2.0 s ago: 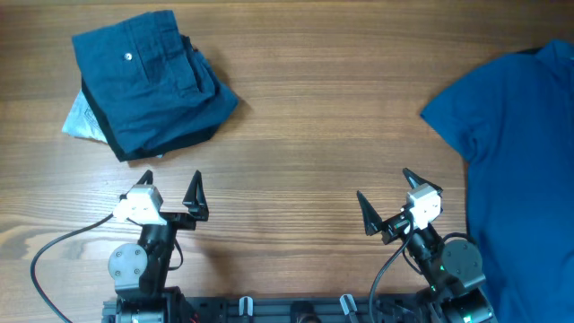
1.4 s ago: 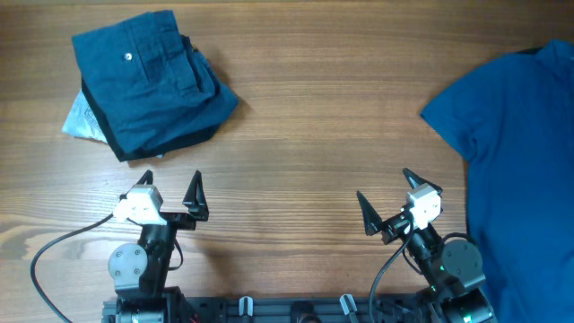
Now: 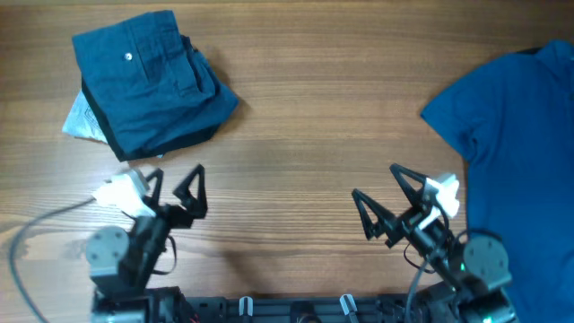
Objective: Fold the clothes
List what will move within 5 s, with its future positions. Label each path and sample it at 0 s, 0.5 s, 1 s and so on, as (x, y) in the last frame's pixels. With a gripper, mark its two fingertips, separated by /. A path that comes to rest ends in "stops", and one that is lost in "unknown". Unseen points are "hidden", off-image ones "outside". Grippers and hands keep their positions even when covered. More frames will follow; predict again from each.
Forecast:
blue polo shirt: (531, 179) (531, 179) (531, 179) (511, 177) (477, 174) (441, 187) (434, 184) (434, 184) (434, 184) (422, 190) (422, 190)
black shirt with white logo: (556, 157) (556, 157) (556, 157) (546, 152) (529, 144) (498, 148) (489, 148) (489, 148) (489, 148) (478, 153) (478, 153)
robot's left gripper: (162, 171)/(200, 168) (161, 151)/(198, 129) (168, 148)/(205, 129) (176, 148)/(211, 129) (178, 146)/(208, 129) (183, 147)/(211, 133) (246, 157)/(280, 155) (285, 166)/(285, 166) (278, 170)/(299, 172) (212, 185)/(212, 185) (240, 169)/(262, 170)
robot's right gripper: (356, 191)/(390, 166) (330, 134)/(368, 127) (418, 87)/(446, 102) (437, 108)/(438, 108) (311, 95)/(311, 95) (318, 95)/(335, 97) (431, 90)/(447, 106) (429, 91)/(446, 108) (429, 91)/(446, 108) (437, 94)/(451, 109) (439, 99)/(456, 116)

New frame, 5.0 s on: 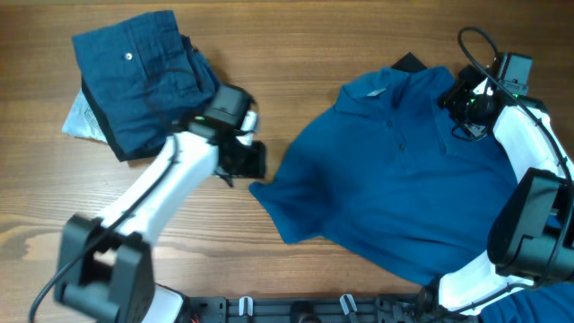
blue polo shirt: (422, 190) (421, 190) (422, 189) (426, 188) (426, 187) (417, 190) (393, 179) (366, 177) (355, 181) (350, 179) (354, 176)
black shirt with white logo: (478, 153) (478, 153) (478, 153) (478, 153) (478, 153) (468, 156) (462, 157) (458, 158) (472, 156) (491, 153) (500, 156)
robot's left gripper: (240, 169)/(262, 170) (265, 188)/(265, 188) (208, 162)/(211, 162) (221, 147)/(247, 147) (259, 162)/(281, 165) (268, 191)/(268, 191) (216, 186)/(217, 185) (169, 194)/(169, 194) (155, 191)/(185, 177) (161, 186)/(193, 170) (164, 182)/(197, 165)
robot's right gripper: (439, 99)/(456, 116) (438, 100)/(456, 119) (437, 99)/(456, 119) (424, 103)/(431, 107) (445, 63)/(445, 63) (444, 58)/(444, 58) outside (404, 5)/(411, 8) (428, 93)/(428, 93) (519, 116)/(520, 116) (530, 106)/(531, 109)

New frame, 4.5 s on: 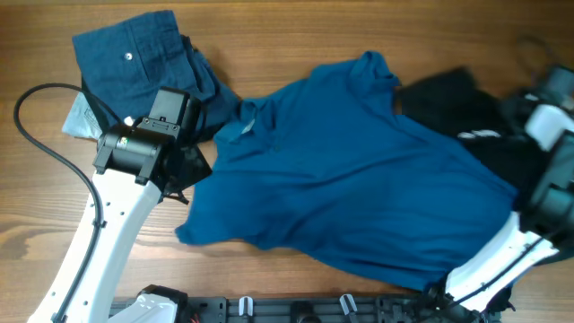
blue polo shirt: (350, 179) (354, 176) (359, 174) (360, 174) (361, 174) (374, 168) (406, 155) (407, 157) (407, 158) (407, 159) (402, 159)
black shirt with white logo: (491, 153) (500, 156) (509, 160) (512, 160) (513, 160) (525, 147) (556, 133) (565, 148) stops
robot's left gripper: (161, 186)/(193, 170) (164, 182)/(197, 165) (166, 183)/(201, 165) (169, 181)/(204, 163) (171, 181)/(209, 161) (176, 181)/(215, 160) (175, 182)/(216, 160) (177, 181)/(218, 158) (177, 178)/(221, 155) stops
robot's right gripper: (519, 116)/(520, 116) (530, 106)/(531, 109) (515, 139)/(515, 139) (554, 119)/(555, 123) (513, 137)/(523, 168) (532, 110)/(532, 111) outside outside (549, 58)/(563, 86) (425, 83)/(426, 83) (343, 75)/(343, 75)

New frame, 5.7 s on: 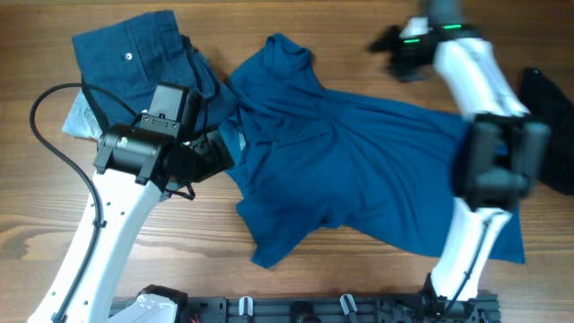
blue polo shirt: (365, 160) (362, 159) (364, 159) (366, 159) (366, 158) (368, 154) (376, 146) (377, 145) (378, 144) stops
robot's left gripper: (176, 181)/(222, 160) (178, 175)/(223, 154) (179, 172)/(224, 151) (179, 172)/(224, 150) (180, 171)/(225, 149) (182, 170)/(226, 148) (180, 184)/(224, 163) (246, 244)/(276, 235) (272, 240)/(272, 240) (278, 208)/(278, 208) (278, 209)/(279, 208)
robot's right gripper: (372, 51)/(387, 70) (503, 116)/(508, 129) outside (508, 81)/(525, 104) (478, 119)/(491, 137) (507, 44)/(507, 44) (509, 73)/(526, 110) (508, 97)/(520, 134) (507, 136)/(528, 175) (526, 213)/(538, 249) (521, 238)/(521, 238)

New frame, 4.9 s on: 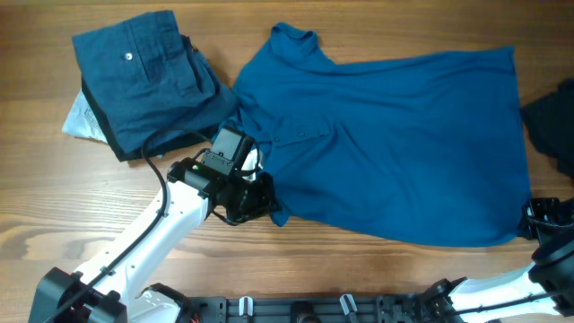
blue polo shirt: (381, 142) (378, 144) (372, 110) stops
robot's left gripper: (278, 208)/(278, 208) (281, 234)/(281, 234) (279, 151)/(279, 151) (279, 133)/(281, 133) (248, 150)/(270, 140) (245, 67)/(273, 59) (267, 51)/(289, 41) (283, 64)/(300, 53) (225, 73)/(260, 61) (232, 177)/(263, 167) (240, 199)/(250, 195)
robot's right gripper: (521, 235)/(521, 235) outside (568, 125)/(568, 126) (560, 123)/(560, 124) (550, 98)/(553, 118) (495, 46)/(512, 69) (479, 61)/(499, 84) (483, 76)/(495, 90) (520, 154)/(532, 176) (516, 160)/(516, 160) (521, 156)/(521, 156)

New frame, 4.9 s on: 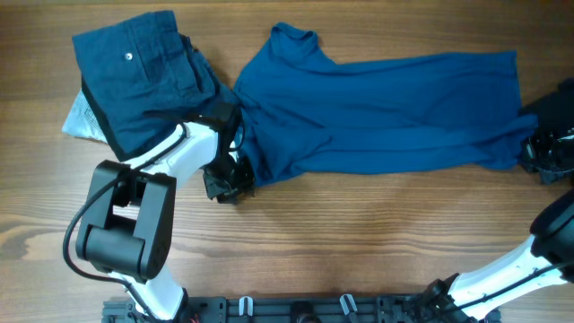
blue polo shirt: (372, 112) (372, 112) (356, 135) (341, 153) (341, 153) (341, 153) (341, 153) (341, 153) (341, 155) (341, 158) (341, 167)
robot's left gripper: (238, 202)/(253, 196) (238, 194)/(255, 184) (210, 213)/(211, 213) (165, 214)/(186, 201) (185, 141)/(214, 124) (263, 76)/(279, 61) (279, 86)/(288, 78) (275, 89)/(275, 89) (275, 93)/(275, 93) (273, 101)/(273, 101) (262, 126)/(262, 126)
robot's right gripper: (518, 158)/(518, 158) (524, 154)/(524, 154) (524, 167)/(525, 167) (536, 173)/(547, 195) (514, 93)/(525, 113) (497, 55)/(516, 78) (497, 61)/(517, 85) (508, 63)/(531, 86) (486, 84)/(504, 102) (478, 99)/(478, 99) (521, 102)/(521, 103)

